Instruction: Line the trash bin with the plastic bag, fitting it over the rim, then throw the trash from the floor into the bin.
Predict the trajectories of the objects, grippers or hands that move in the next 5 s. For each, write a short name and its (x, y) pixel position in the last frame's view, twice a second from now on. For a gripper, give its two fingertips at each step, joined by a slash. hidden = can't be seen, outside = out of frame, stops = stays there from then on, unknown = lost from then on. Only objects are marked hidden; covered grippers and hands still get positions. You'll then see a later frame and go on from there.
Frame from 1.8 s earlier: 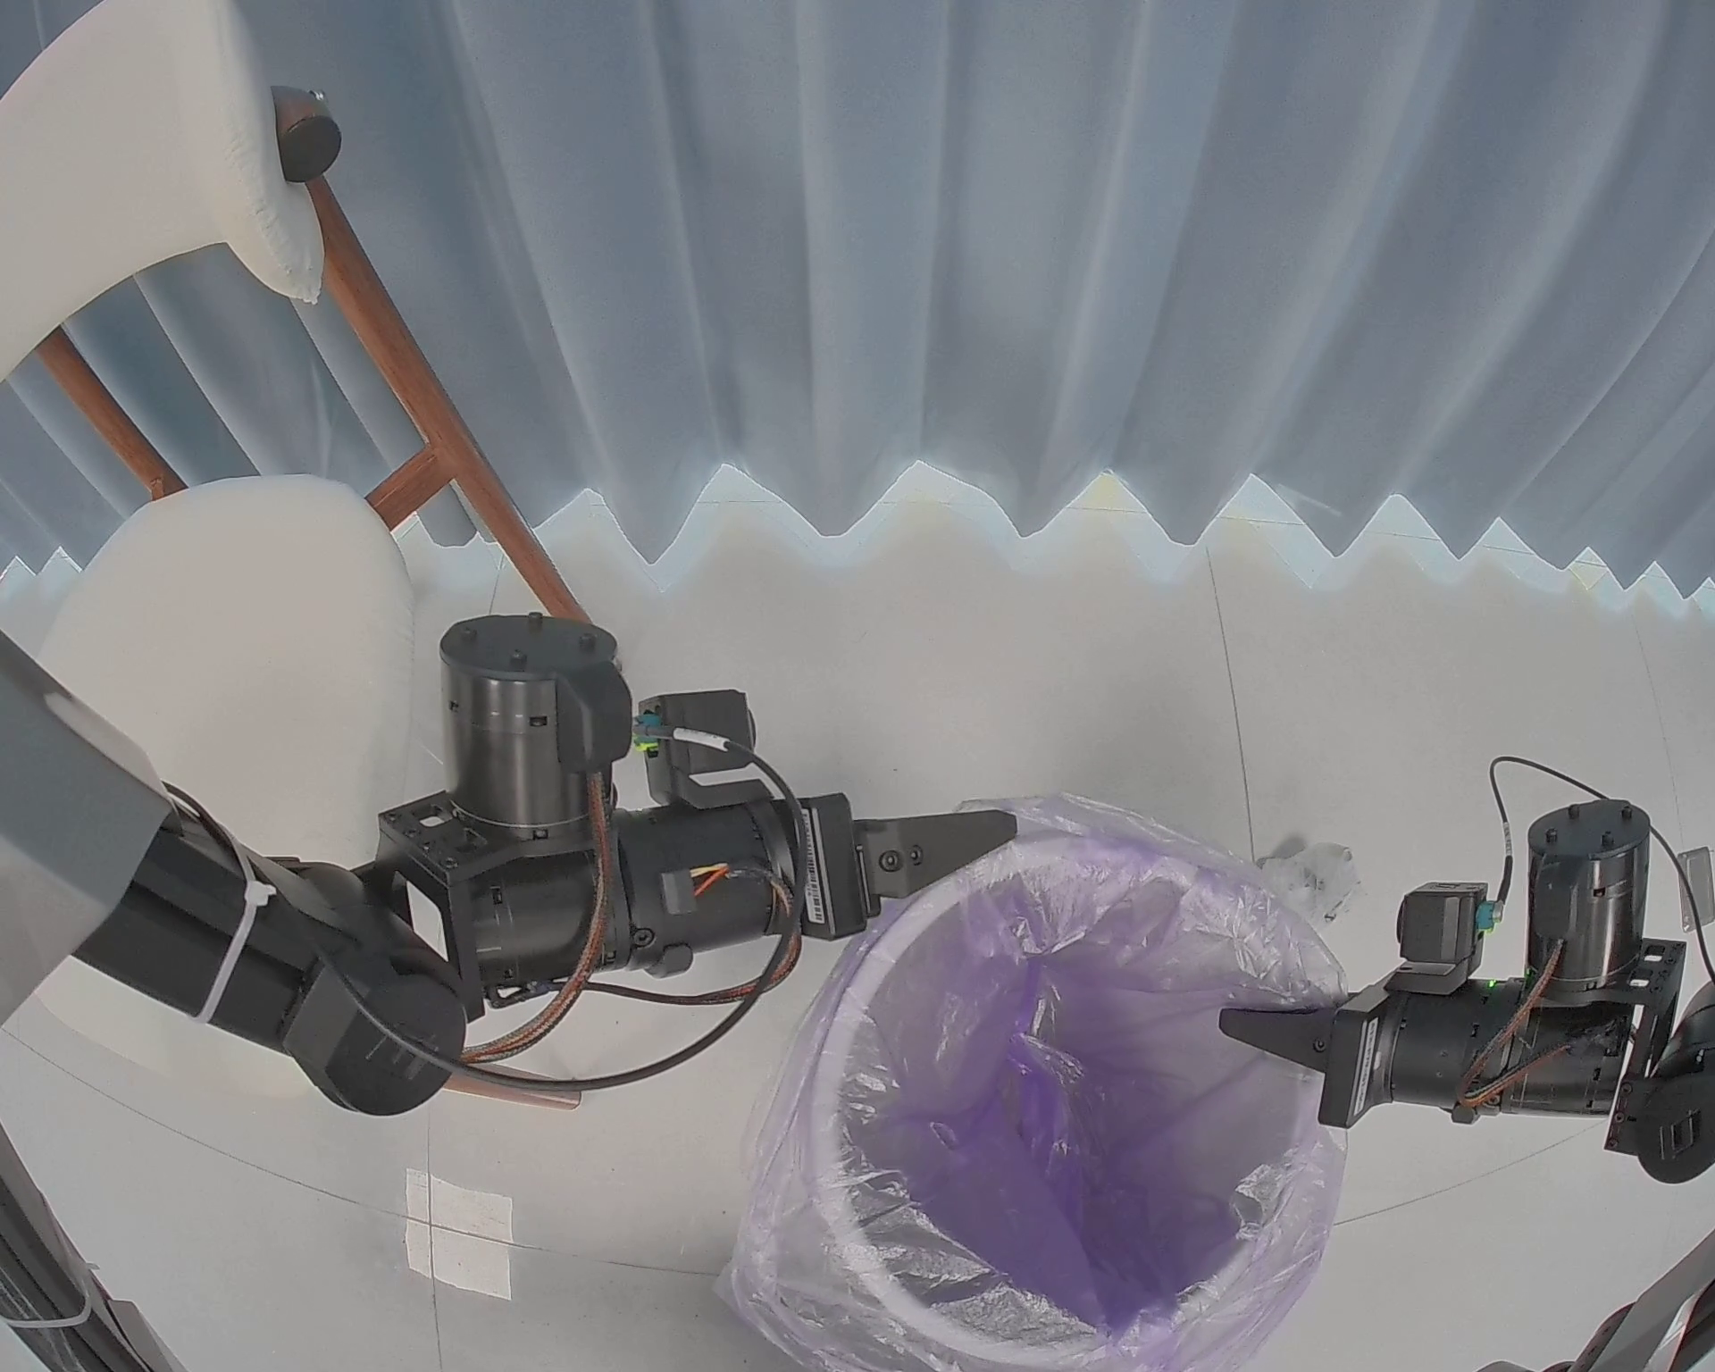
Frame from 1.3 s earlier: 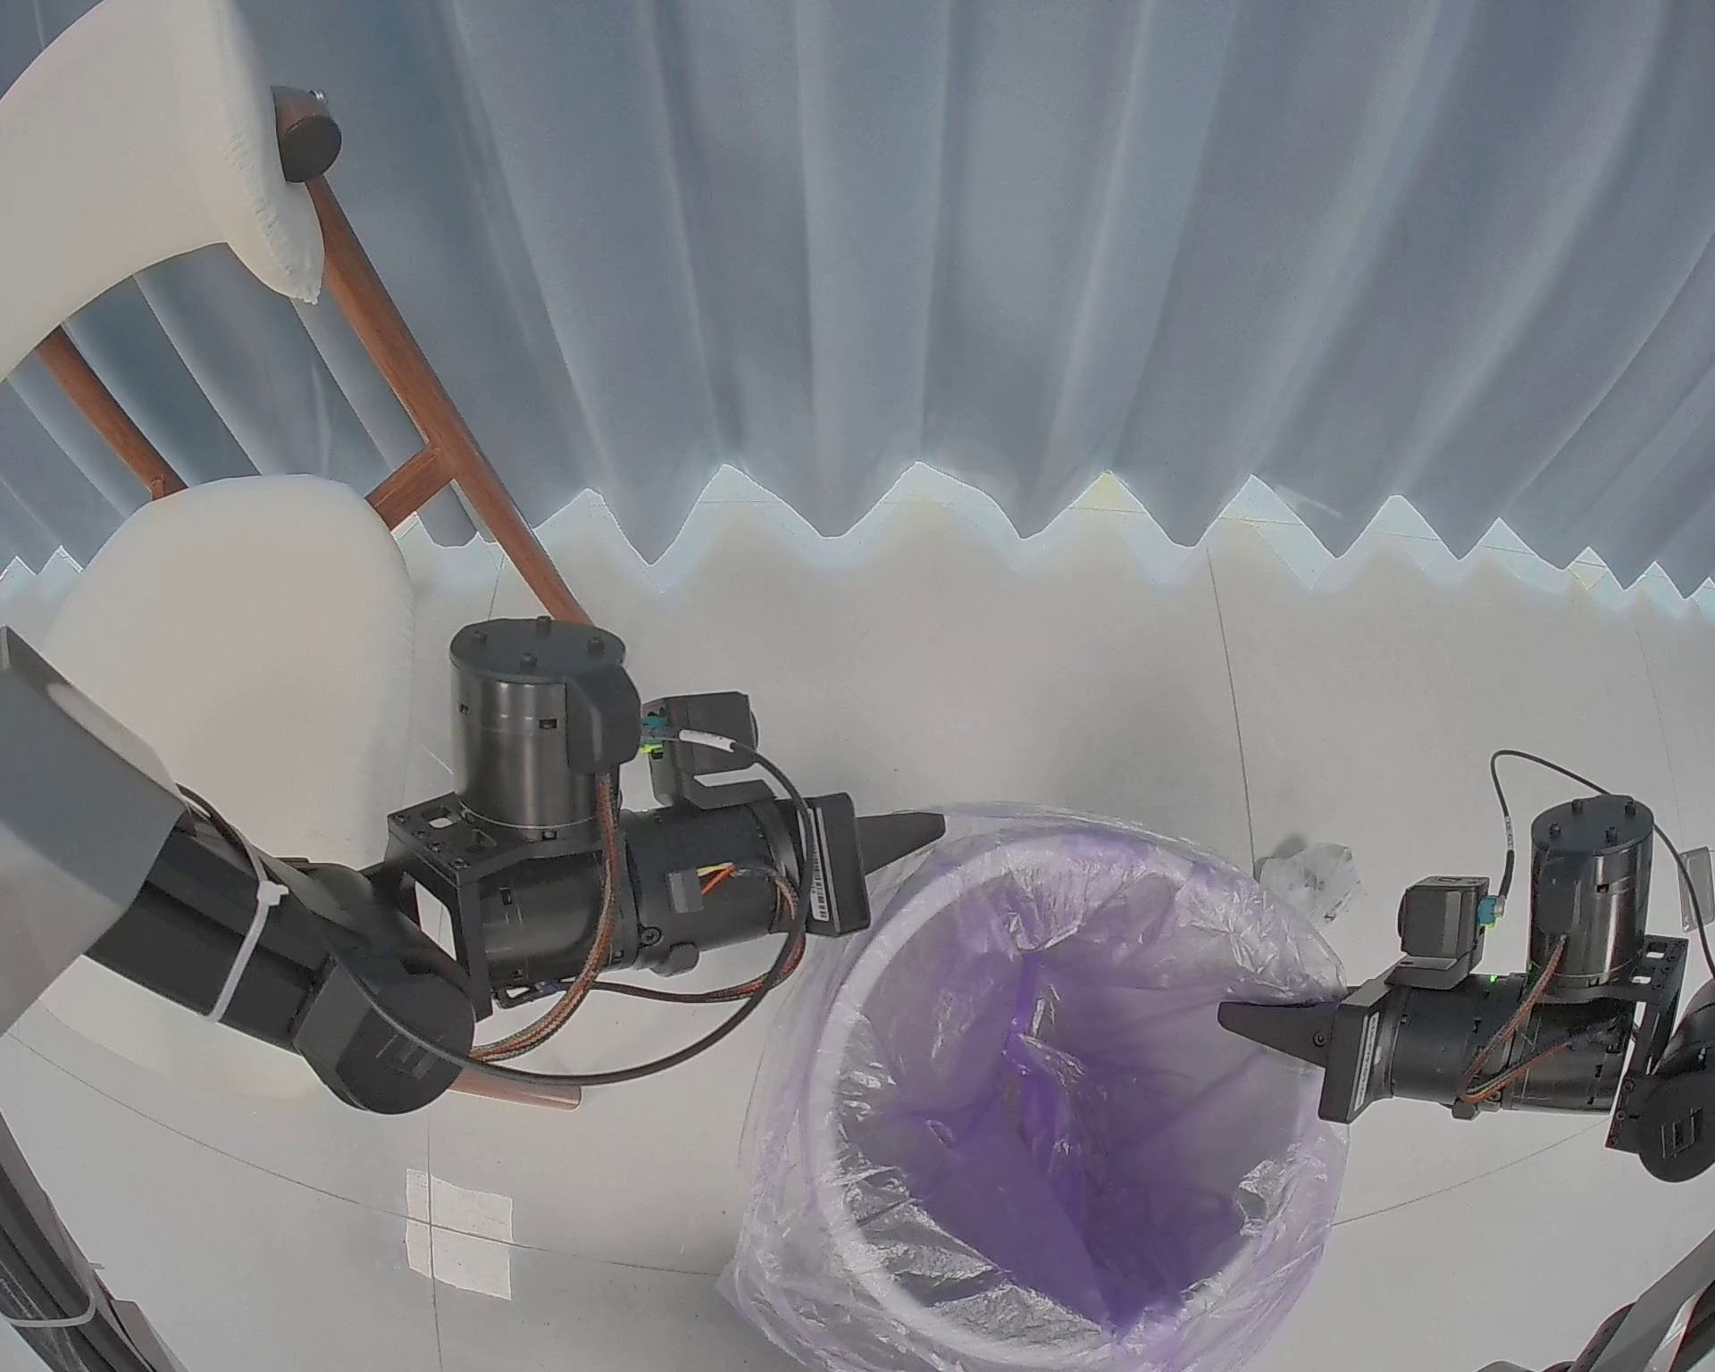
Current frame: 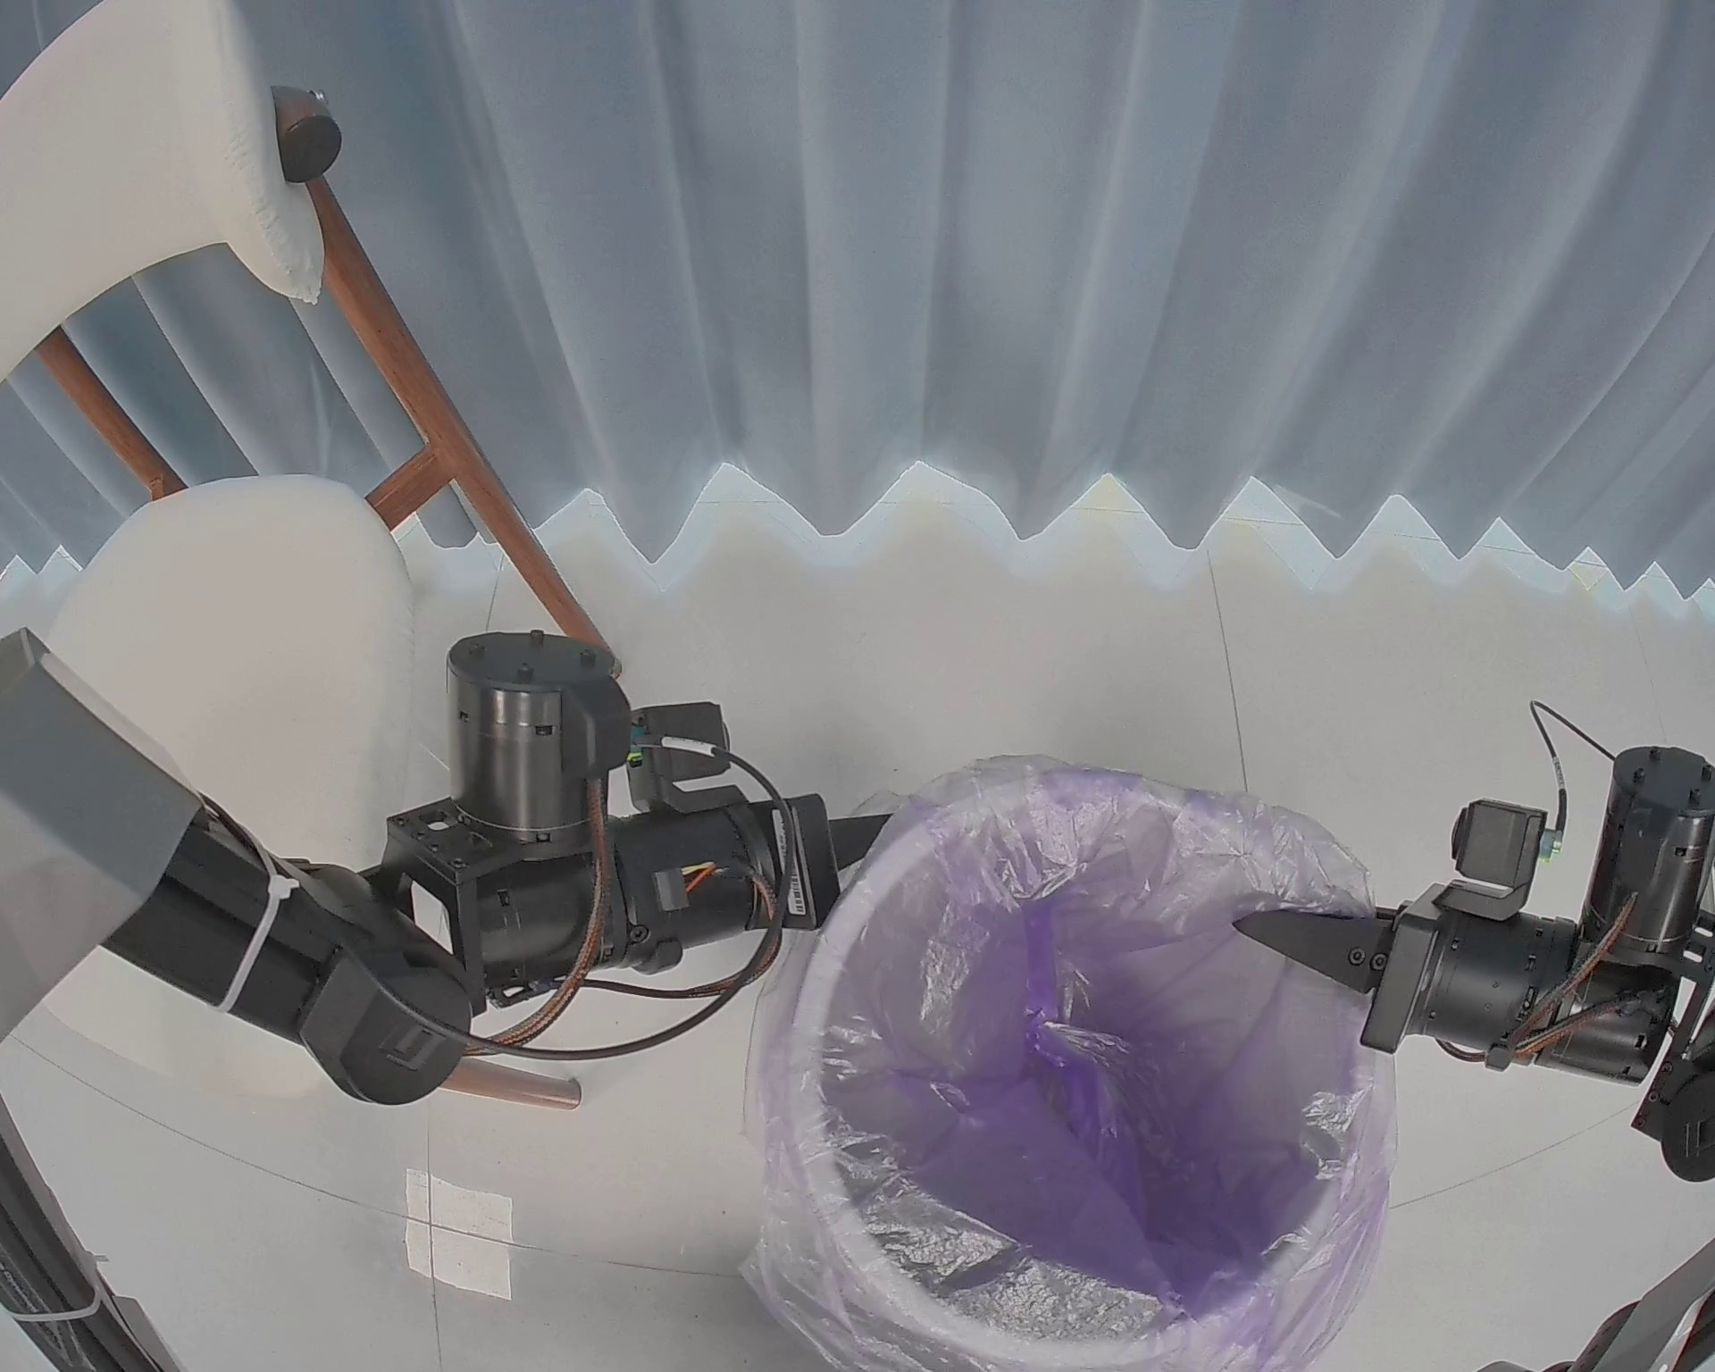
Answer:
white trash bin: (1077, 1066) (1085, 1040) (1107, 1045) (1152, 1058) (1131, 1026) (1104, 1045) (1093, 1050) (1058, 1056) (1013, 1064) (965, 1037) (961, 1031)
purple plastic bag: (1072, 1075) (1080, 1050) (1101, 1053) (1155, 1069) (1136, 1037) (1107, 1056) (1099, 1061) (1072, 1058) (1050, 1064) (1013, 1040) (1005, 1036)
robot's left gripper: (889, 828)/(895, 828) (859, 846)/(883, 844) (718, 824)/(839, 806) (619, 758)/(746, 764) (769, 850)/(915, 897) (829, 936)/(970, 978) (903, 965)/(920, 969) (881, 949)/(898, 953) (827, 962)/(844, 966) (791, 929)/(808, 933) (782, 922)/(800, 926)
robot's right gripper: (1244, 919)/(1254, 915) (1262, 881)/(1270, 878) (1278, 877)/(1286, 875) (1296, 894)/(1308, 890) (1257, 872)/(1271, 866) (1217, 884)/(1230, 877) (1212, 896)/(1227, 888) (1211, 908)/(1308, 854) (1323, 857)/(1379, 872) (1353, 928)/(1382, 950) (1396, 952)/(1374, 985)

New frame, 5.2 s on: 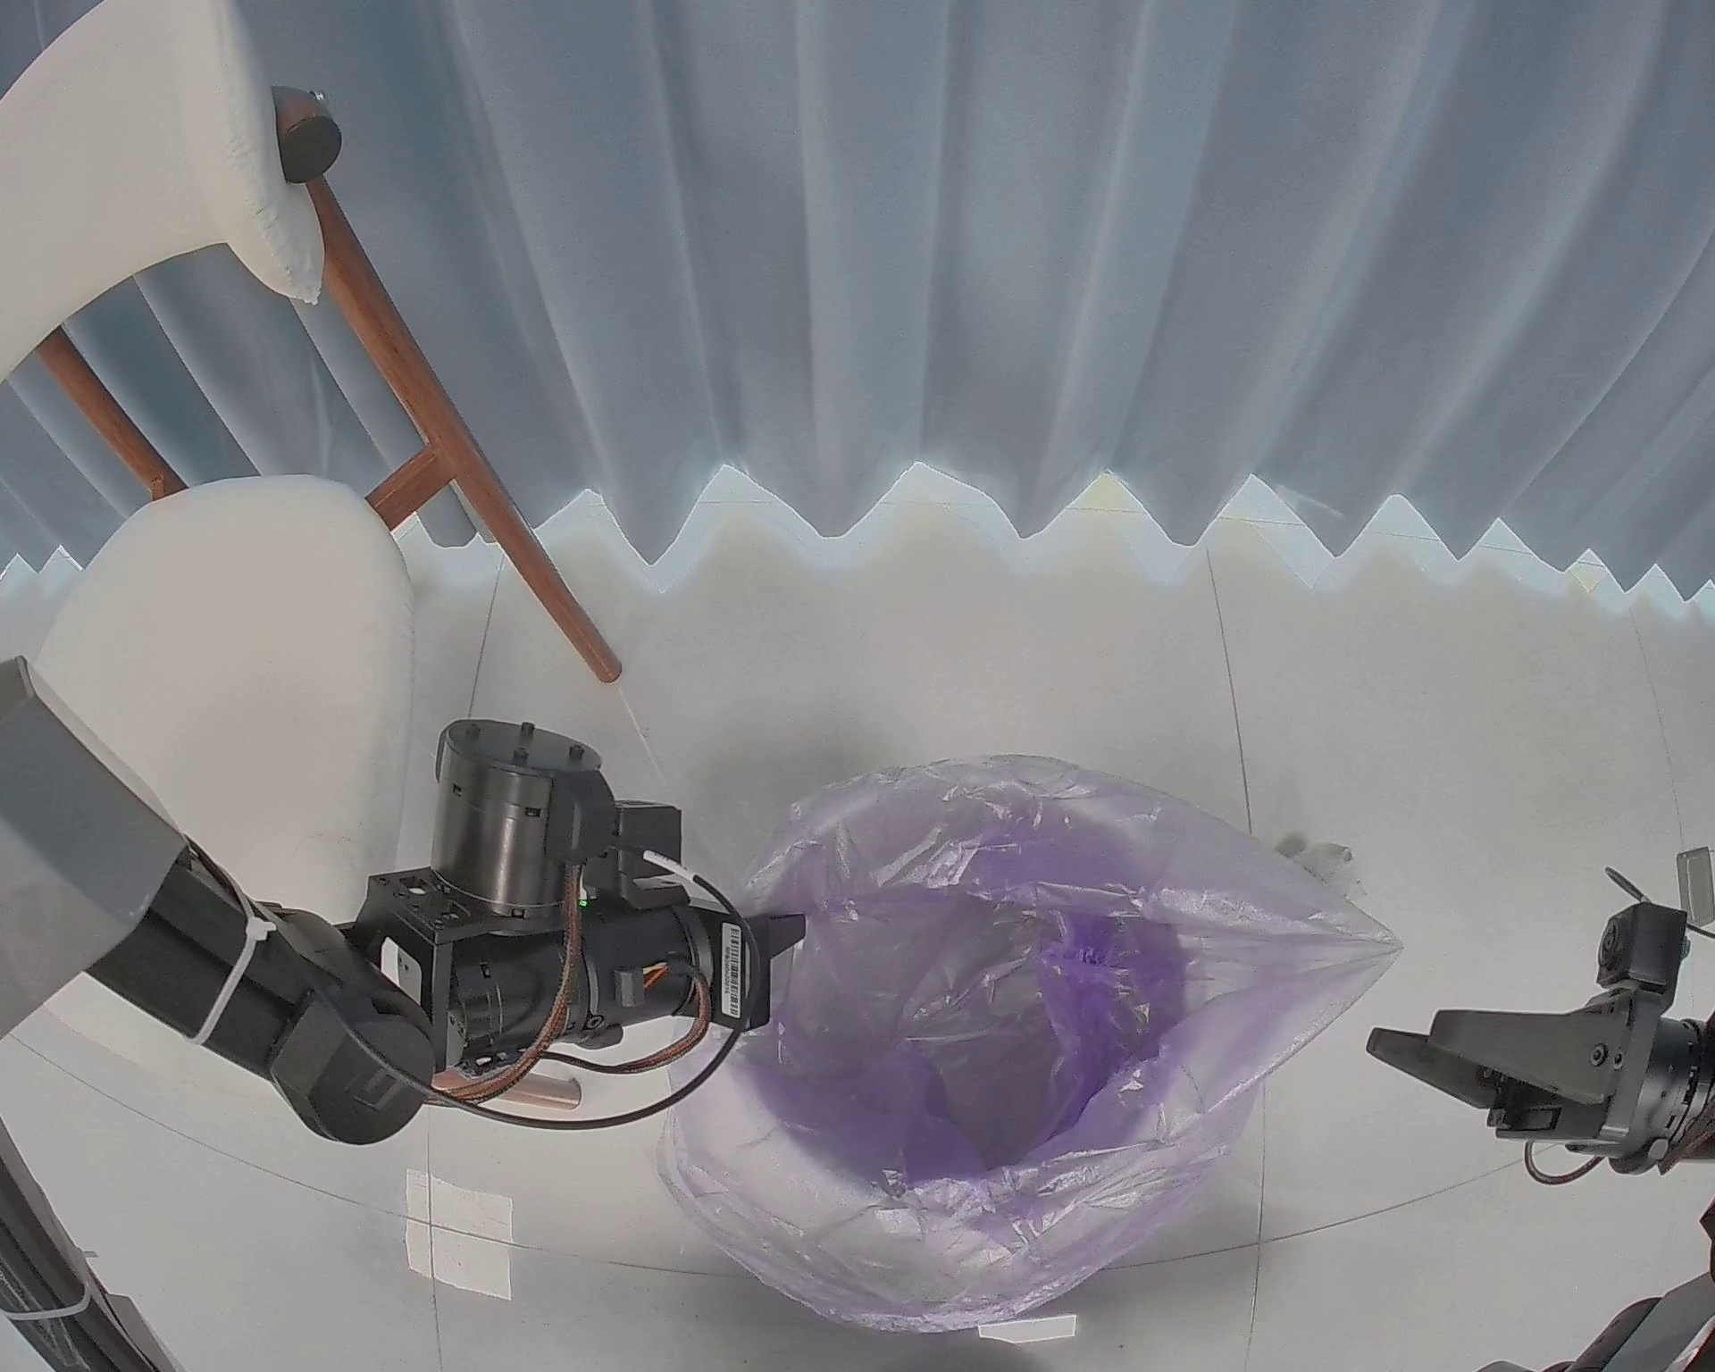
white trash bin: (959, 1029) (967, 944) (965, 804) (970, 804) (974, 804) (978, 800) (980, 803) (992, 794) (994, 780) (986, 766) (978, 803)
purple plastic bag: (1002, 1034) (1005, 949) (1000, 801) (998, 809) (997, 816) (998, 814) (997, 819) (1008, 824) (1008, 813) (996, 792) (984, 820)
robot's left gripper: (782, 922)/(800, 925) (782, 832)/(799, 830) (767, 751)/(784, 747) (777, 730)/(795, 729) (781, 719)/(799, 719) (791, 711)/(809, 711) (791, 711)/(808, 711) (793, 706)/(811, 705) (794, 675)/(812, 672) (776, 660)/(794, 657) (744, 670)/(761, 668)
robot's right gripper: (1436, 1035)/(1376, 1049) (1400, 995)/(1402, 995) (1311, 922)/(1302, 968) (1179, 948)/(1217, 1023) (1093, 1008)/(1165, 1079) (1056, 1045)/(1140, 1107) (1056, 1058)/(1061, 1062) (1088, 1113)/(1093, 1116) (1057, 1112)/(1064, 1115) (1050, 1081)/(1066, 1088) (1151, 1131)/(1232, 1146)

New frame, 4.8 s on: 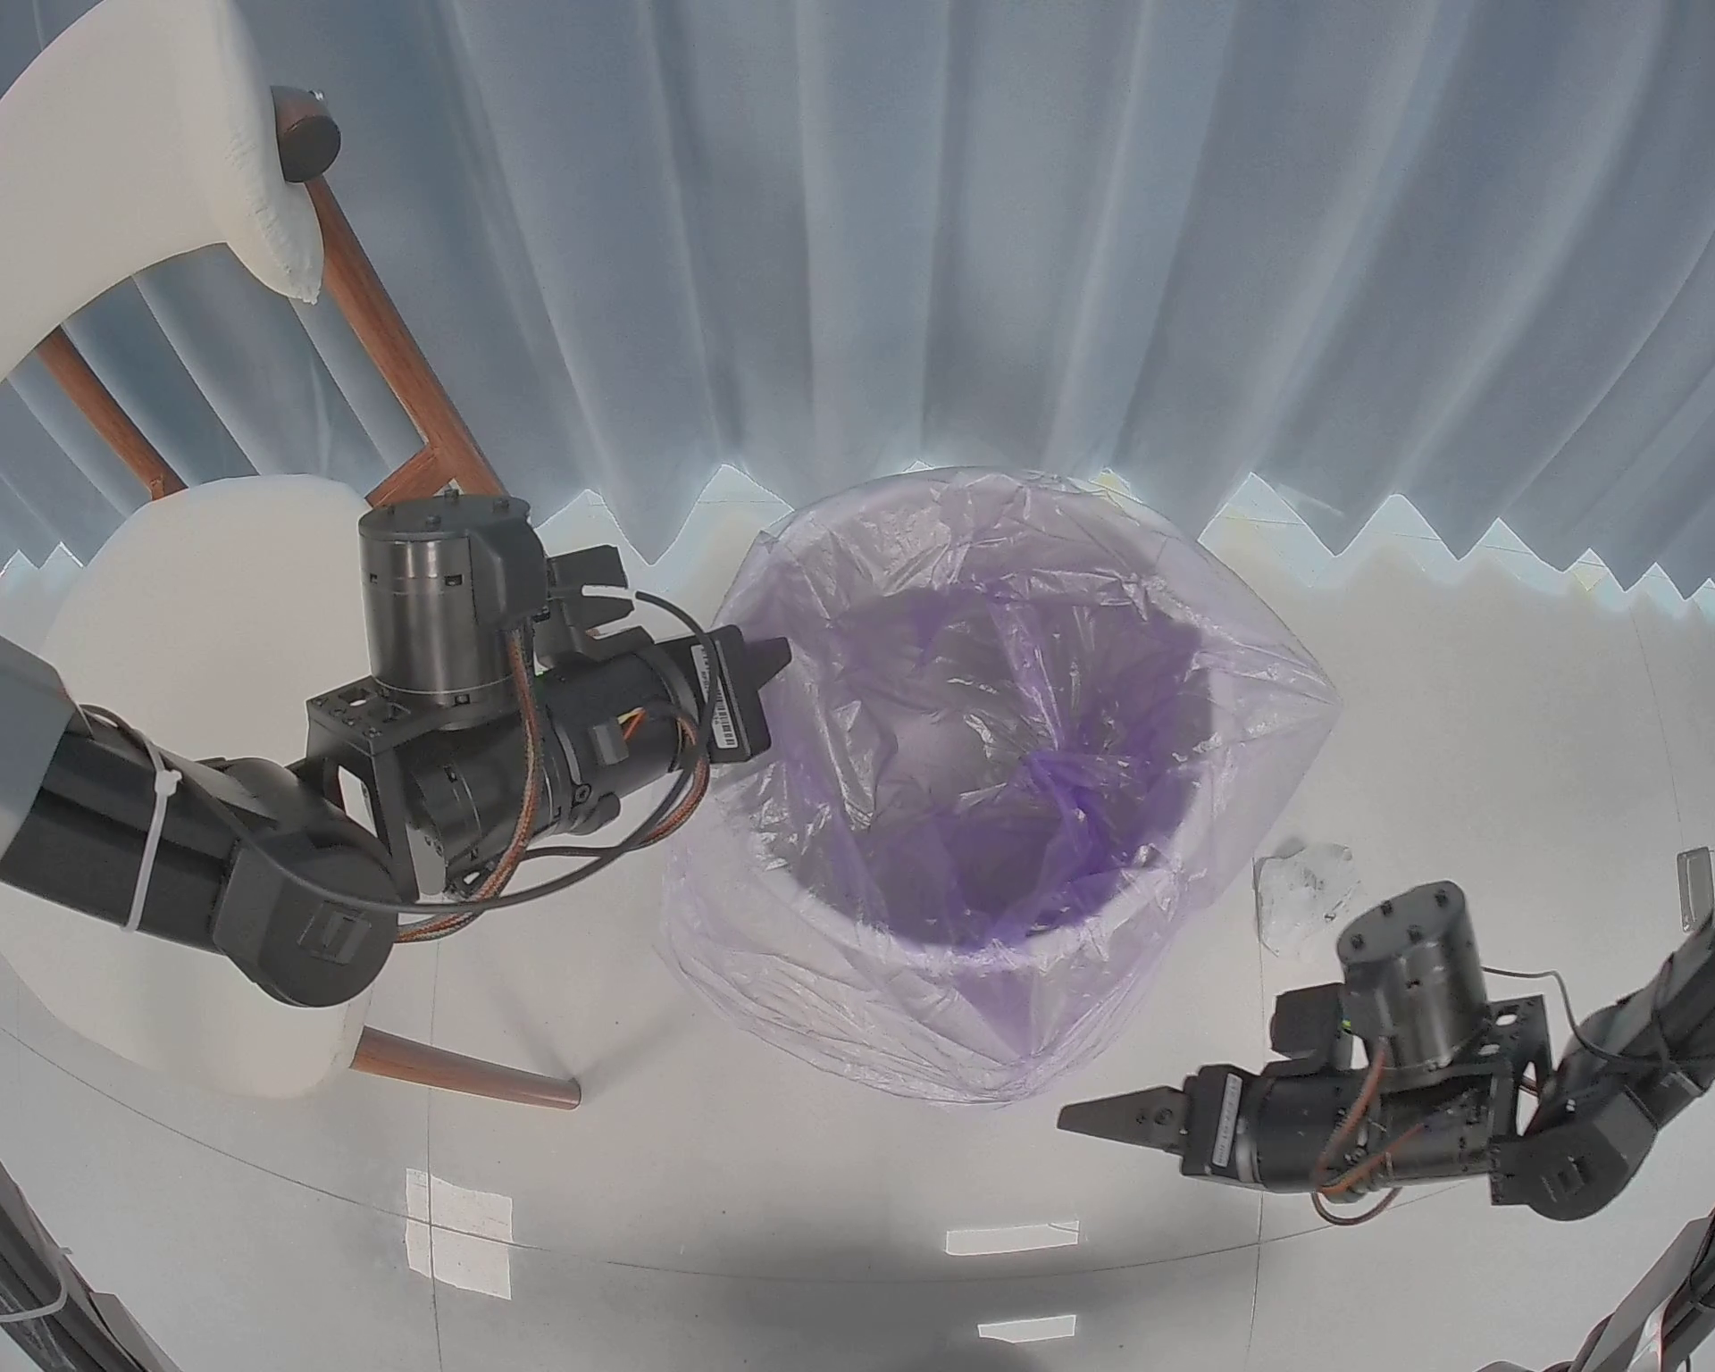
white trash bin: (981, 758) (973, 871) (964, 983) (961, 1053) (968, 1061) (973, 1066) (971, 1075) (966, 1071) (973, 1072) (959, 1018) (1011, 808)
purple plastic bag: (989, 780) (975, 880) (962, 980) (955, 1042) (961, 1050) (965, 1057) (965, 1069) (958, 1076) (959, 1080) (954, 1029) (1006, 837)
robot's left gripper: (764, 655)/(782, 652) (776, 672)/(792, 673) (816, 820)/(827, 833) (825, 840)/(836, 853) (836, 847)/(846, 860) (840, 855)/(851, 869) (833, 868)/(844, 882) (836, 854)/(846, 869) (838, 853)/(849, 867) (817, 813)/(830, 824) (838, 668)/(854, 667)
robot's right gripper: (1066, 1122)/(1170, 1148) (1311, 1020)/(1345, 1045) (1450, 946)/(1436, 964) (1388, 973)/(1377, 988) (1290, 952)/(1287, 963) (1210, 966)/(1203, 996) (1220, 981)/(1219, 983) (1226, 983)/(1226, 983) (1240, 954)/(1241, 956) (1287, 894)/(1307, 929) (1431, 800)/(1445, 856)

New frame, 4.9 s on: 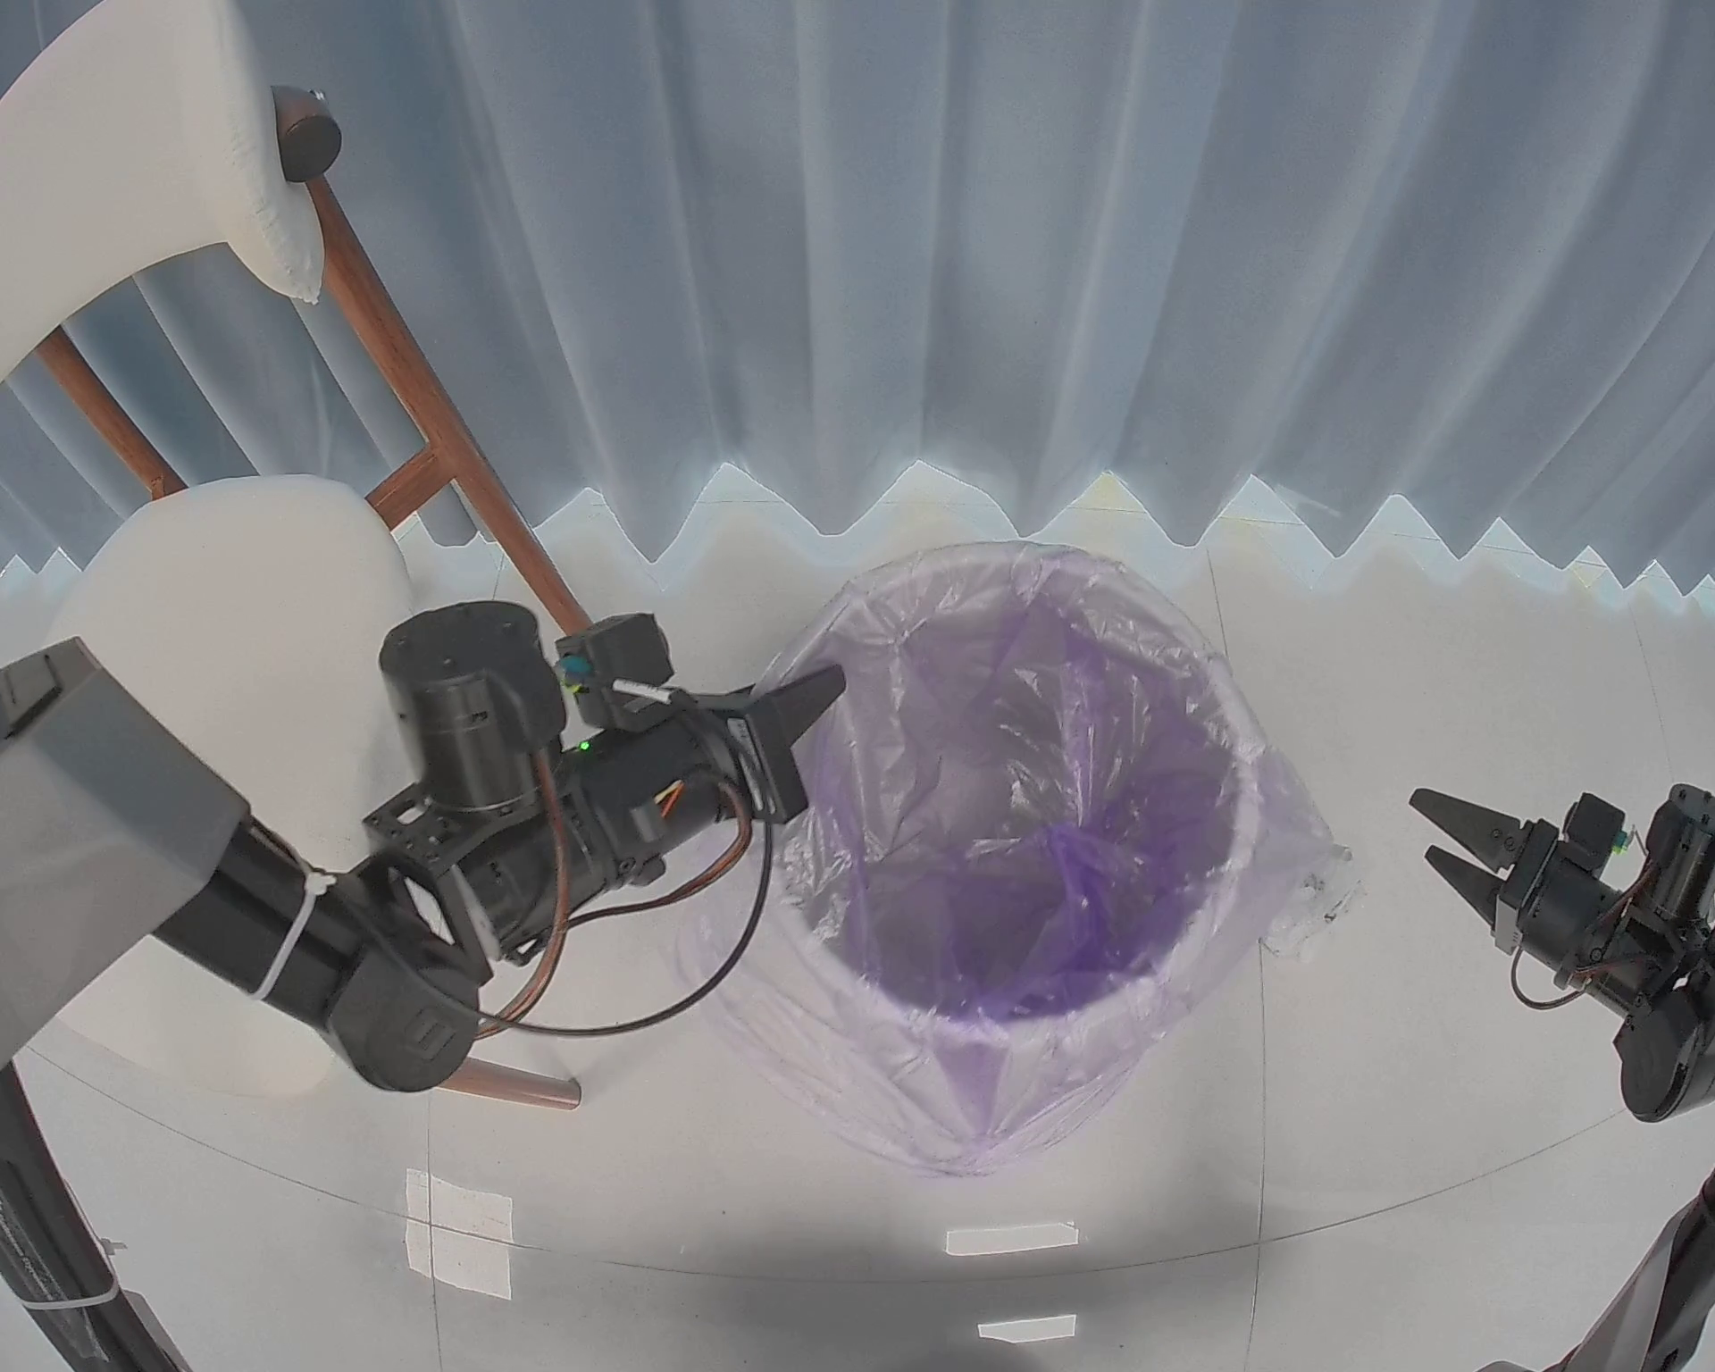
white trash bin: (1008, 817) (1023, 771) (1029, 780) (1047, 792) stops
purple plastic bag: (1002, 847) (1021, 799) (1027, 806) (1044, 815) (1051, 812) (1028, 803) stops
robot's left gripper: (821, 677)/(837, 678) (873, 657)/(888, 655) (879, 725)/(893, 722) (842, 756)/(921, 744) (794, 774)/(912, 755) (711, 786)/(826, 752) (816, 779)/(923, 732) (832, 799)/(940, 754) (836, 794)/(951, 760) (840, 791)/(958, 759) (839, 744)/(959, 708)
robot's right gripper: (1417, 808)/(1431, 864) (1467, 774)/(1477, 830) (1488, 782)/(1497, 837) (1491, 801)/(1498, 855) (1486, 827)/(1497, 875) (1474, 847)/(1492, 888) (1407, 853)/(1433, 872) (1216, 917)/(1281, 831) (992, 888)/(1060, 780) (933, 884)/(969, 825) (950, 866)/(954, 859)

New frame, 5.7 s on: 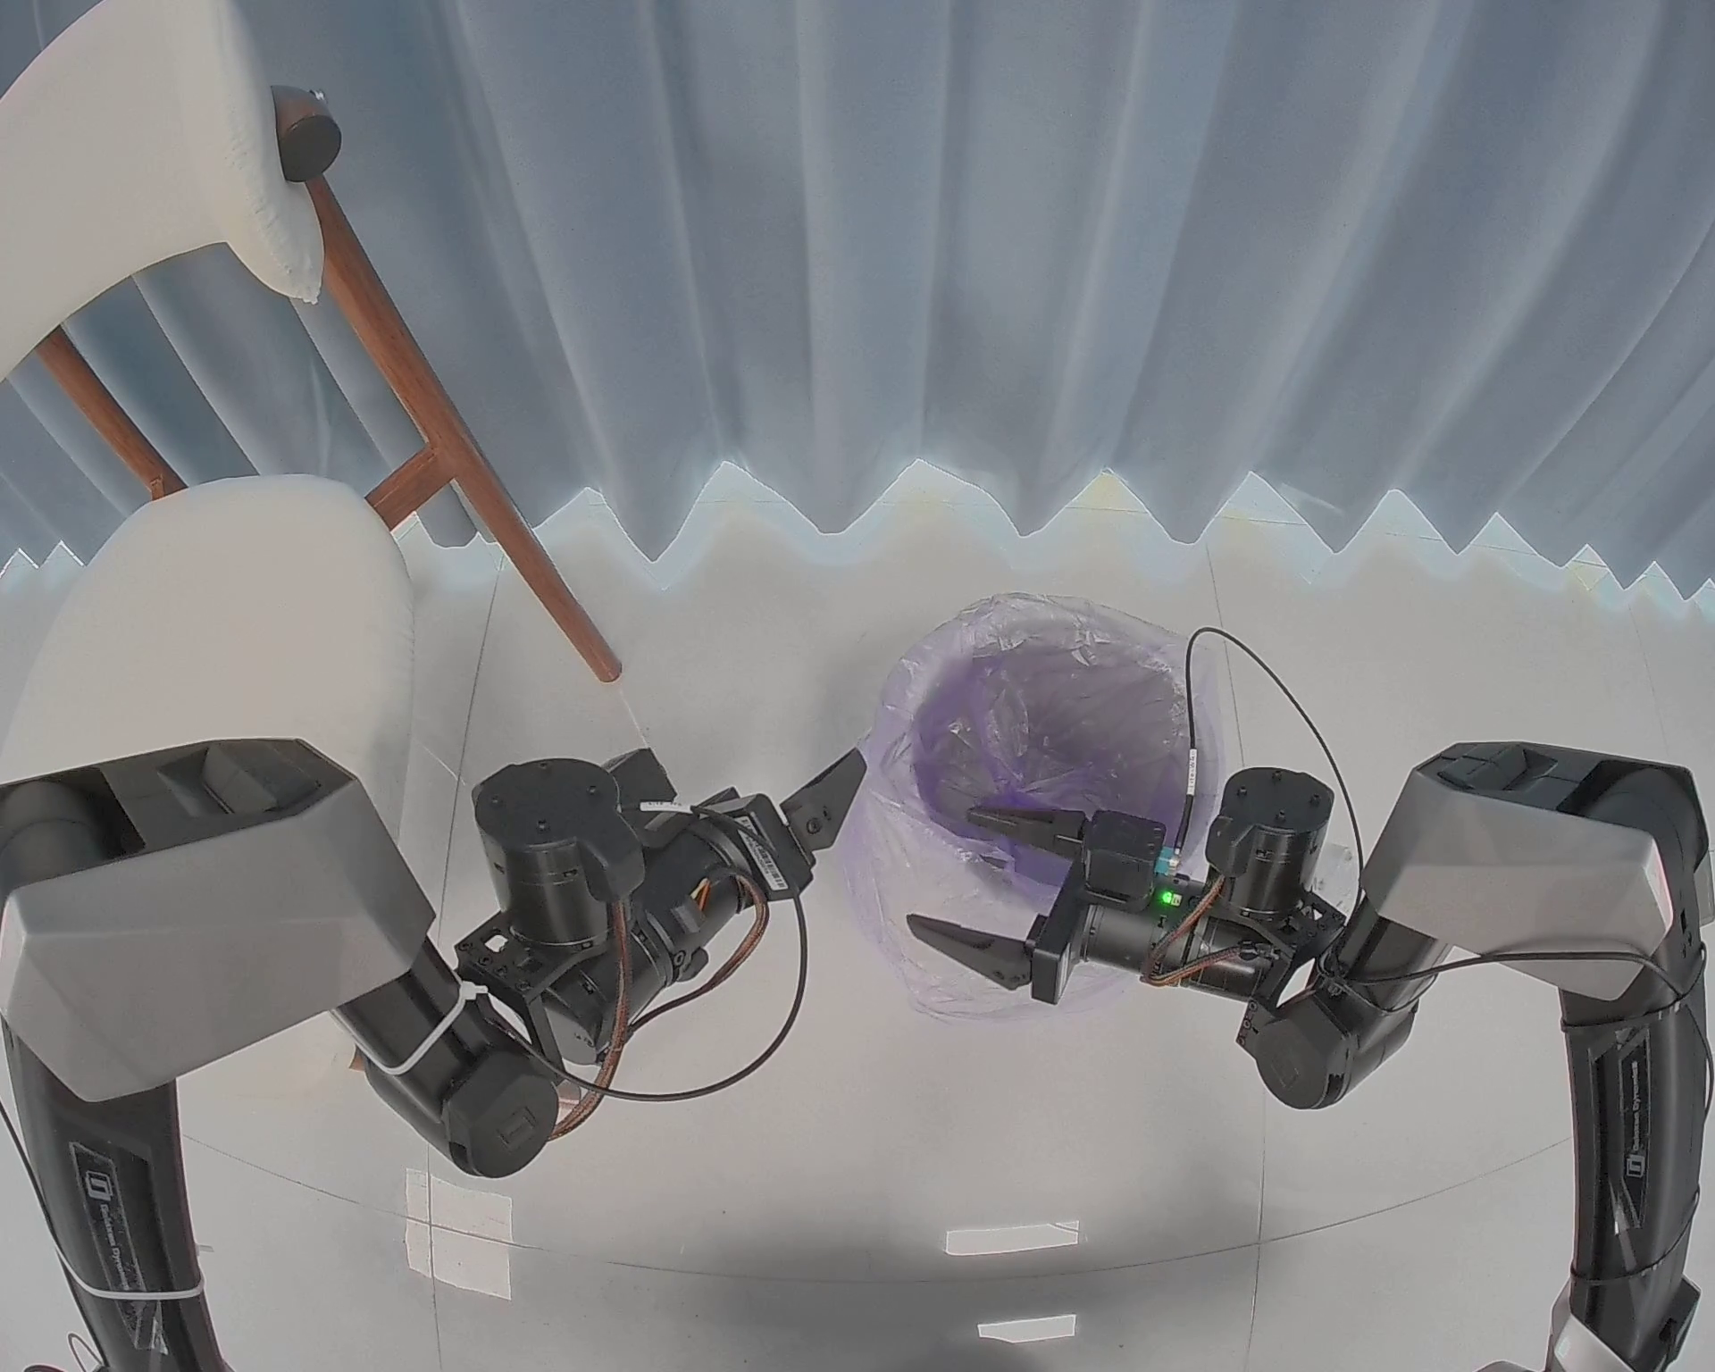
crumpled white paper: (1308, 895) hidden (1308, 895) (1308, 895) (1308, 895) (1308, 895) (1308, 895) (1310, 899) (1315, 910) (1367, 766) (1245, 766)
robot's left gripper: (734, 794)/(853, 762) (727, 872)/(841, 845) (734, 879)/(841, 850) (764, 878)/(866, 849) (744, 894)/(846, 865) (671, 801)/(795, 763) (325, 681)/(428, 626) (198, 671)/(289, 624) (188, 679)/(277, 634) (183, 681)/(275, 642) (151, 713)/(242, 692)
robot's right gripper: (919, 922)/(975, 823) (946, 858)/(1017, 759) (1196, 685)/(1267, 651) (1261, 666)/(1329, 634) (1311, 697)/(1385, 681) (1364, 751)/(1437, 761) (1354, 781)/(1425, 796) (1324, 833)/(1395, 850) (1332, 922)/(1342, 924) (1386, 779)/(1393, 781) (1384, 655)/(1391, 655)

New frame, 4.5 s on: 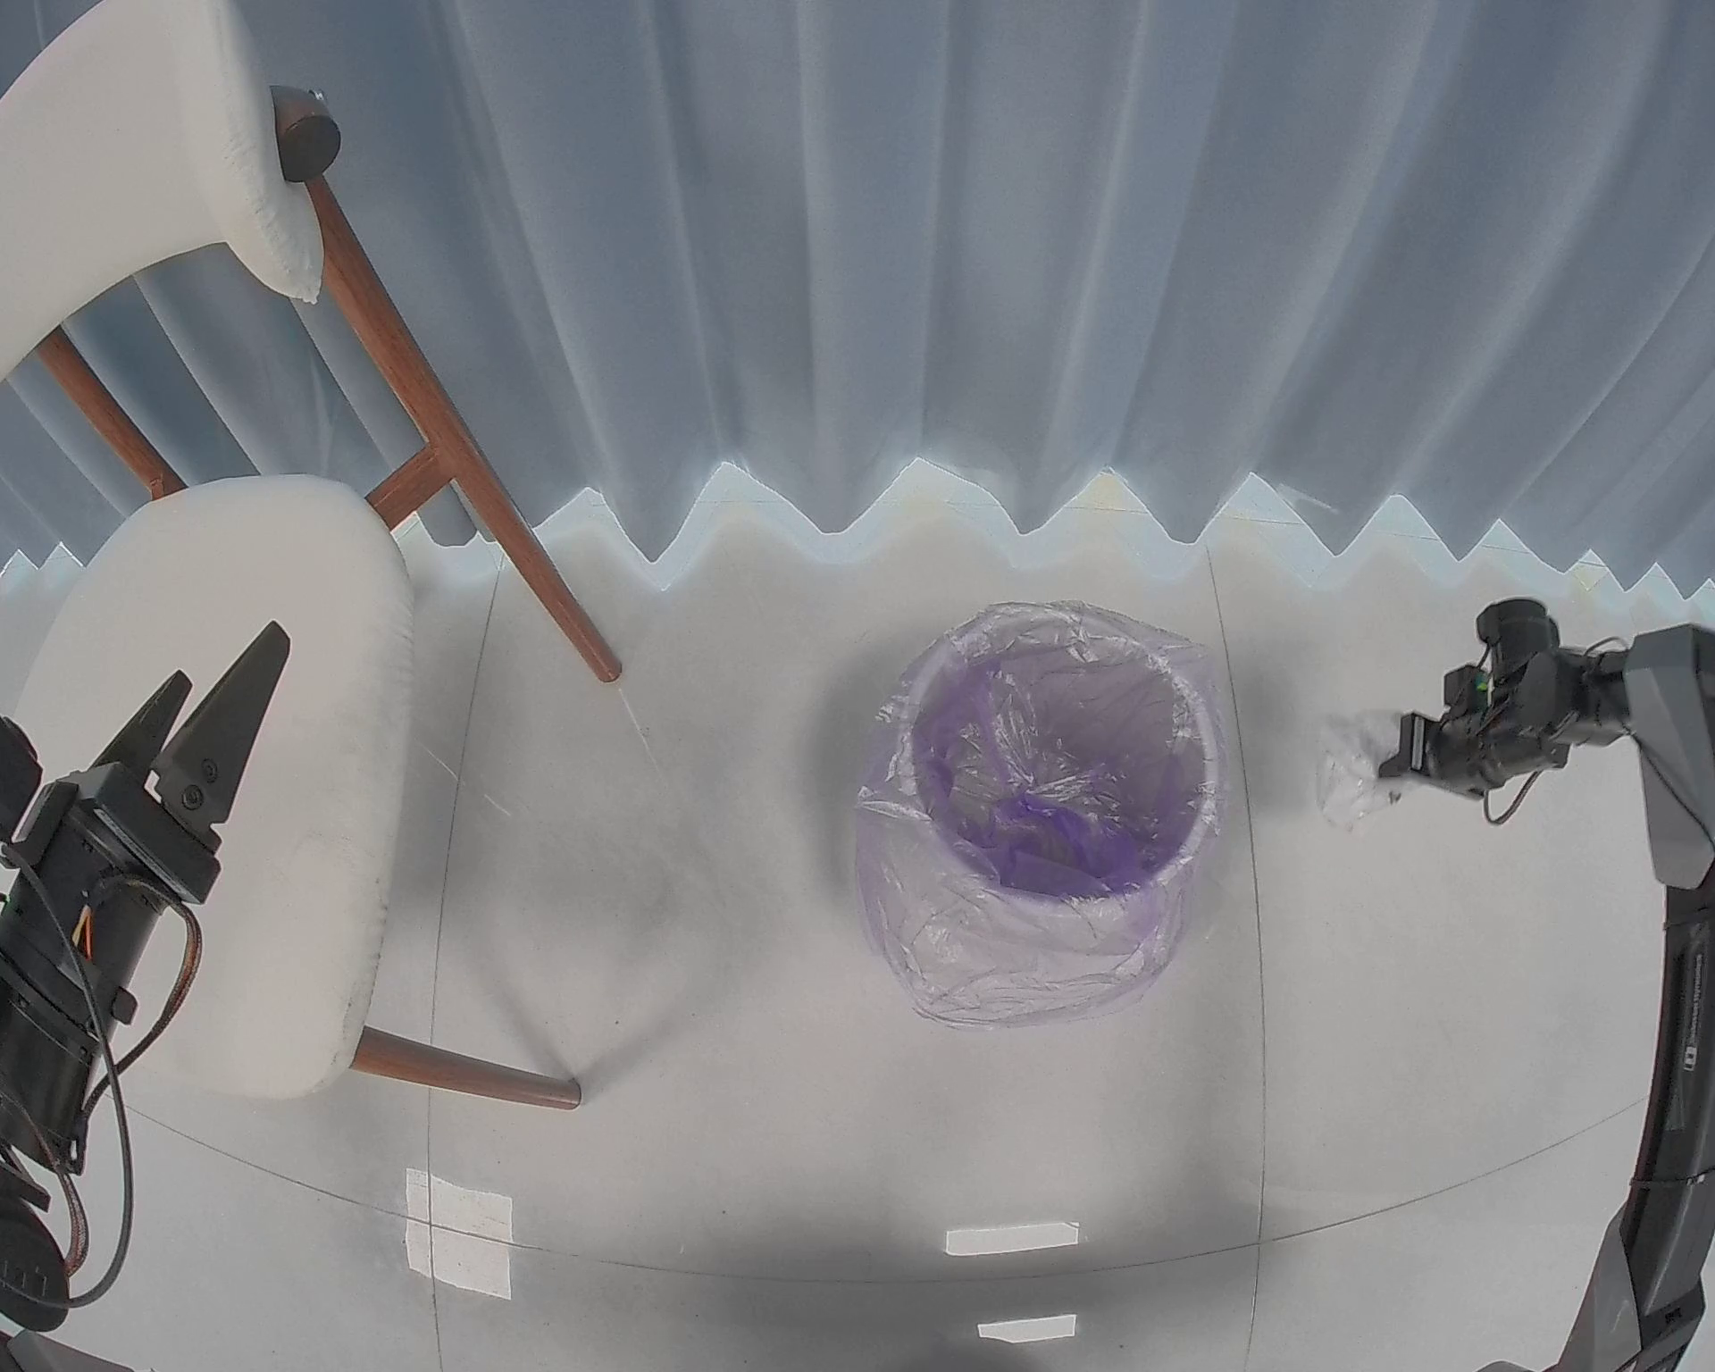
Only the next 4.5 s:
crumpled white paper: (1367, 766) (1245, 766) (1123, 766) (1071, 770) (1046, 793) stops
robot's left gripper: (183, 681)/(275, 642) (151, 713)/(242, 692) (71, 717)/(160, 712) (36, 716)/(120, 714) (33, 724)/(117, 723) (41, 833)/(128, 854) (58, 1022)/(162, 1083) (96, 1155)/(223, 1227) stops
robot's right gripper: (1386, 779)/(1393, 781) (1384, 655)/(1391, 655) (1153, 717)/(1163, 711) (1128, 720)/(1138, 715) (1096, 740)/(1198, 691) (1357, 729)/(1456, 675) (1575, 947)/(1662, 881) (1598, 1152)/(1691, 1090) (1616, 1147)/(1707, 1088) (1619, 1144)/(1709, 1088)

